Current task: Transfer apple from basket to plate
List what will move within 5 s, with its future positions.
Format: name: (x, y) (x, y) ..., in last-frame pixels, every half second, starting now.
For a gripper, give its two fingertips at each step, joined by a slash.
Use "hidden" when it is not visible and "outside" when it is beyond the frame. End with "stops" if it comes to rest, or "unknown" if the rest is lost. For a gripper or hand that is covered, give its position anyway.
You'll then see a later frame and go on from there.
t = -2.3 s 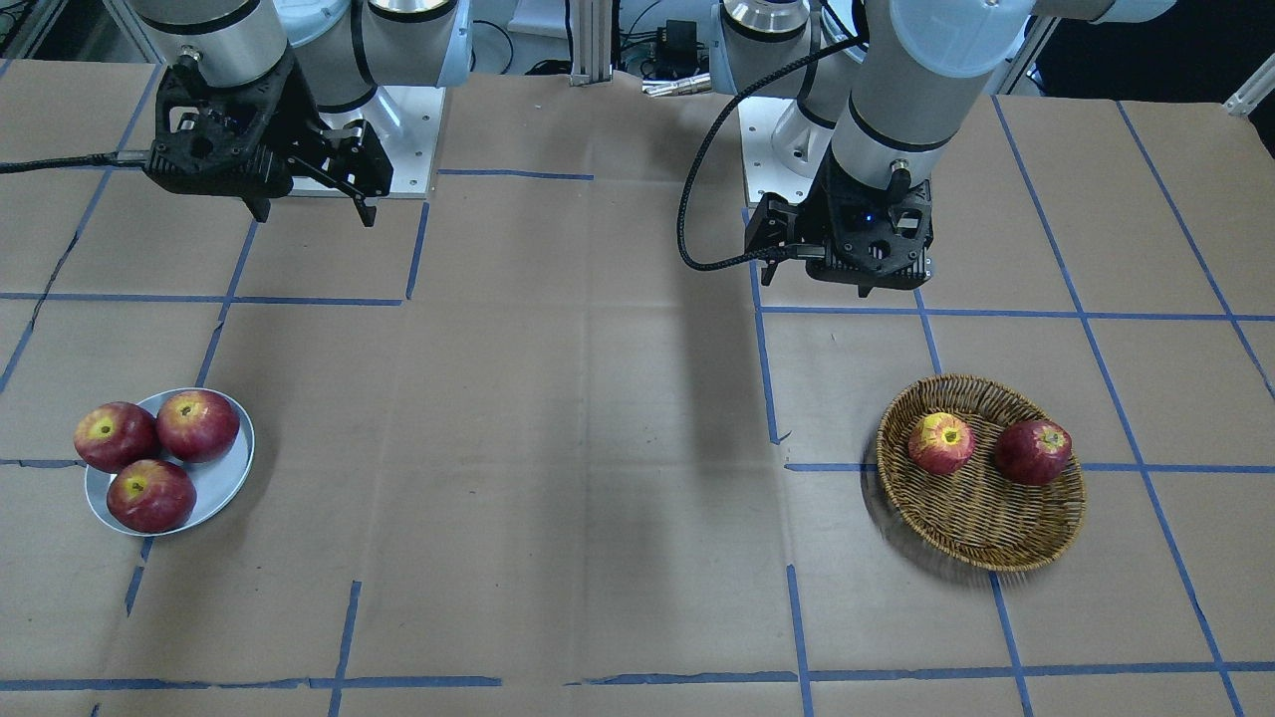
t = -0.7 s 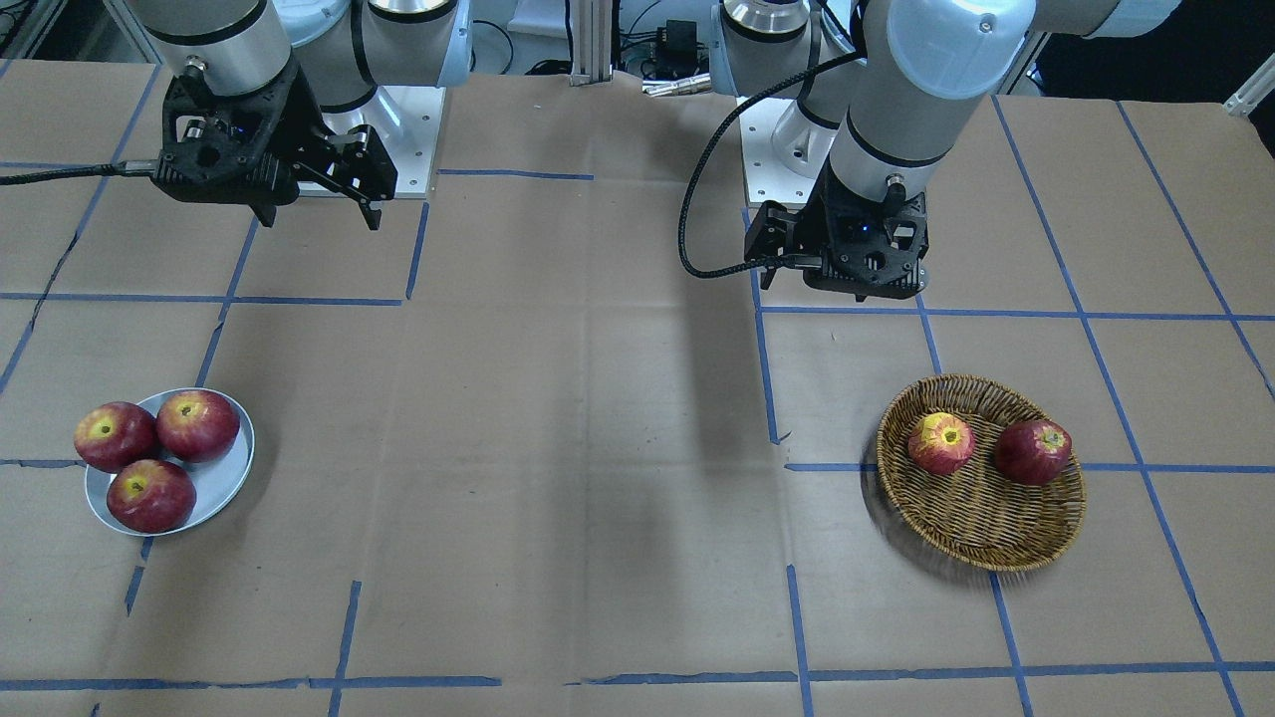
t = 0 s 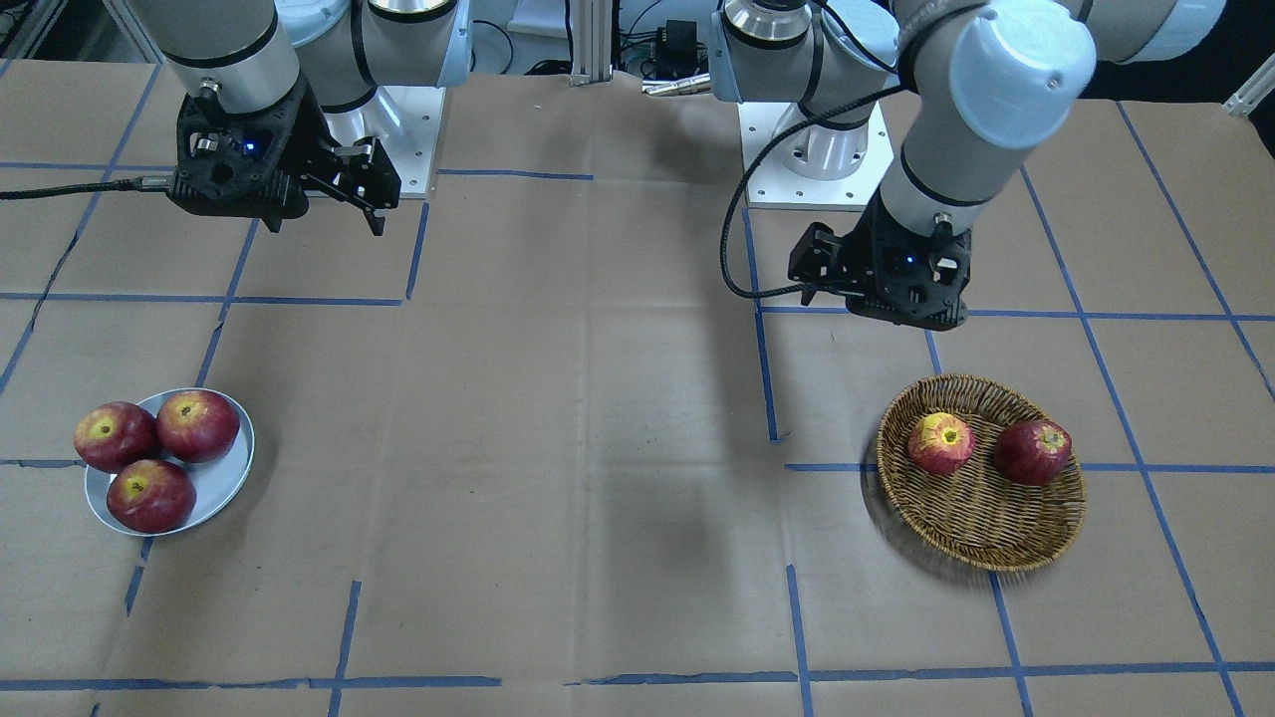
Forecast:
red-yellow apple: (940, 442) (940, 442) (940, 442) (940, 442) (940, 442) (939, 440) (937, 434) (858, 438) (739, 447) (621, 456) (590, 459)
robot's left gripper: (916, 335)/(836, 317) (963, 391)/(888, 367) (977, 444)/(907, 411) (981, 465)/(914, 428) (975, 461)/(911, 425) (963, 467)/(908, 434) (958, 459)/(920, 438) (883, 432)/(839, 413) (715, 443)/(670, 427) (627, 464)/(586, 449) (619, 469)/(580, 454)

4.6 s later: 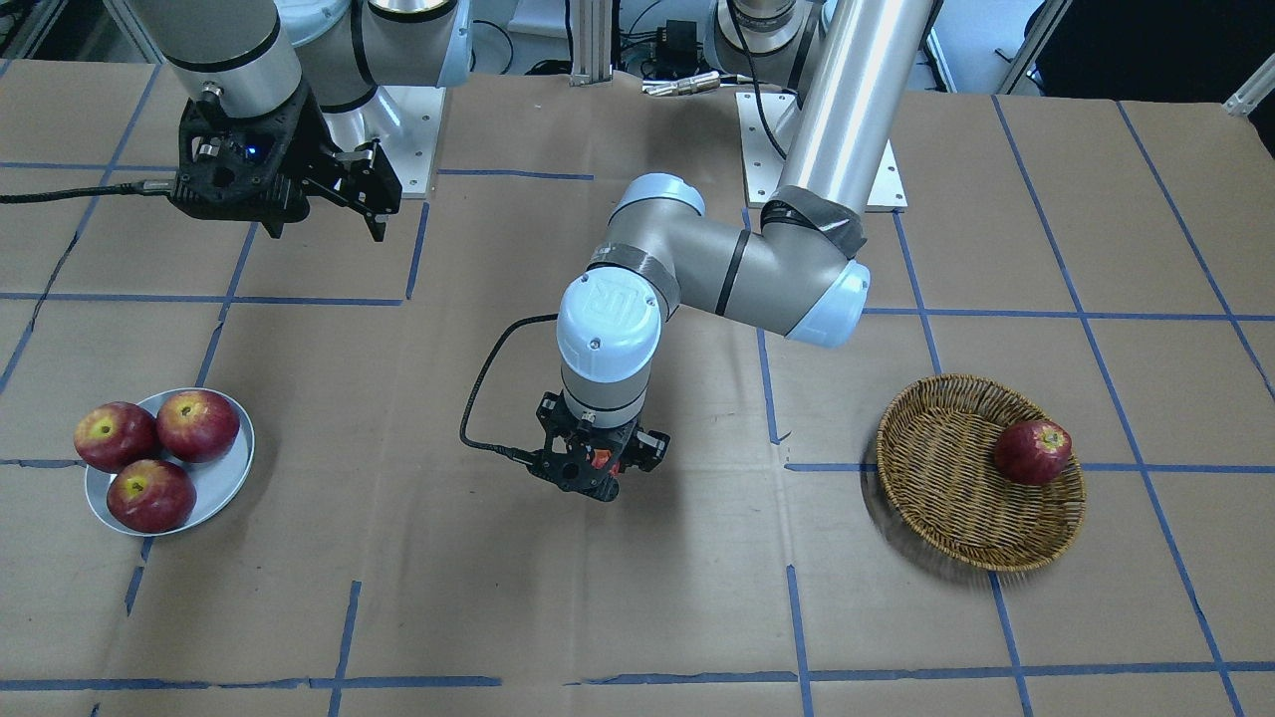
robot's left gripper: (623, 464)/(583, 449) (617, 471)/(578, 456) (604, 477)/(564, 461) (606, 480)/(558, 461) (618, 477)/(548, 450) (736, 402)/(651, 380) (851, 279)/(759, 260) (913, 227)/(817, 209) (926, 235)/(830, 218) (919, 238)/(825, 220) (916, 240)/(823, 224)
robot's right gripper: (378, 234)/(285, 231) (378, 234)/(285, 231) (378, 234)/(285, 231) (378, 234)/(285, 231) (377, 234)/(284, 232) (373, 240)/(279, 237) (390, 265)/(296, 261) (510, 334)/(418, 331) (603, 397)/(520, 390) (625, 433)/(548, 426) (623, 450)/(551, 444)

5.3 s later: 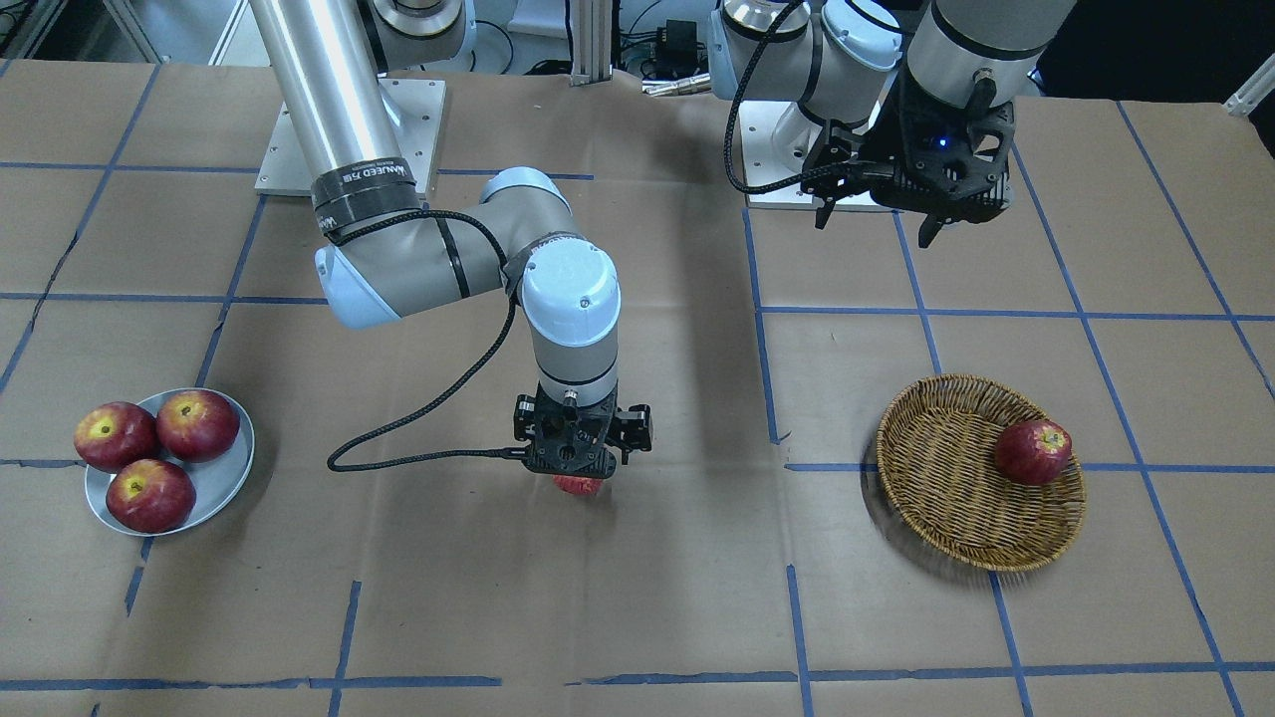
red-yellow apple: (580, 462) hidden hidden hidden (394, 427) (164, 413) (81, 401) (95, 418) (111, 432) (116, 432) (121, 432)
robot's right gripper: (616, 462)/(546, 456) (612, 471)/(543, 464) (602, 472)/(557, 468) (588, 454)/(541, 449) (446, 429)/(391, 426) (214, 411)/(155, 415) (120, 398)/(65, 407) (146, 419)/(95, 427) (153, 433)/(102, 441) (167, 431)/(98, 444) (154, 428)/(65, 444)

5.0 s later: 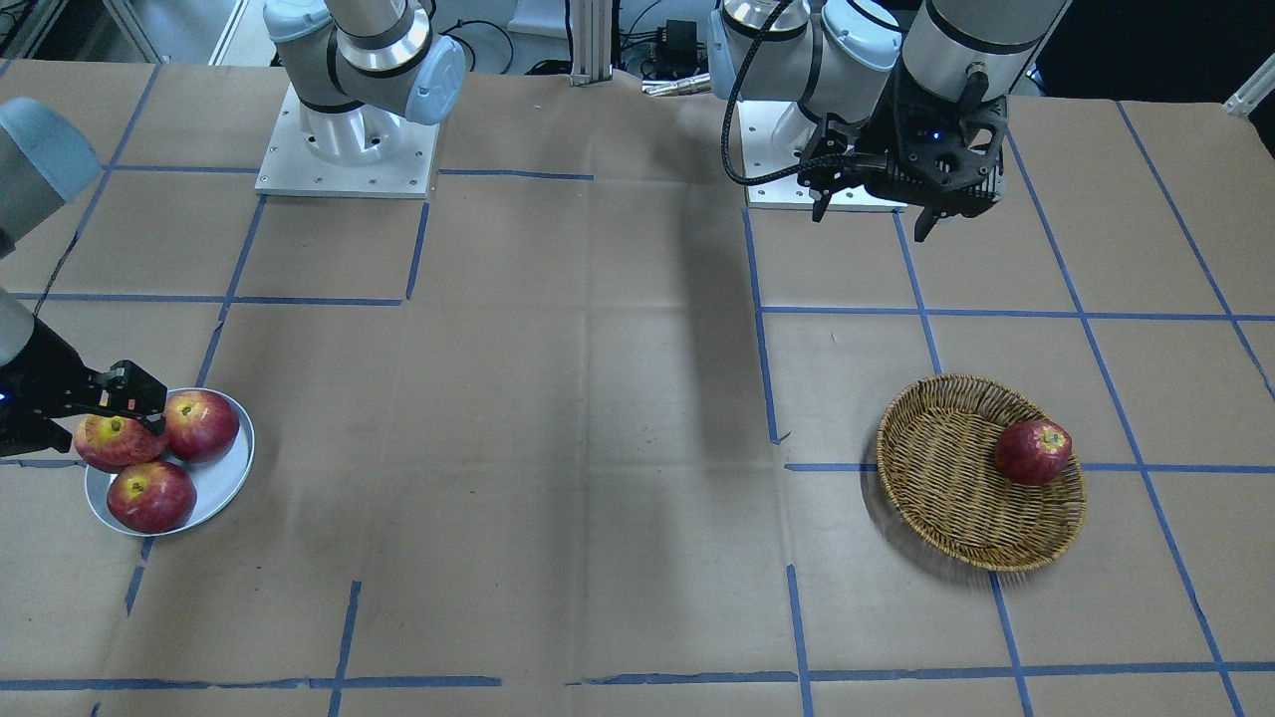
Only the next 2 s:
robot's right gripper: (152, 425)/(61, 442) (165, 337)/(61, 354) (306, 230)/(202, 236) (368, 225)/(268, 227) (356, 234)/(255, 233)

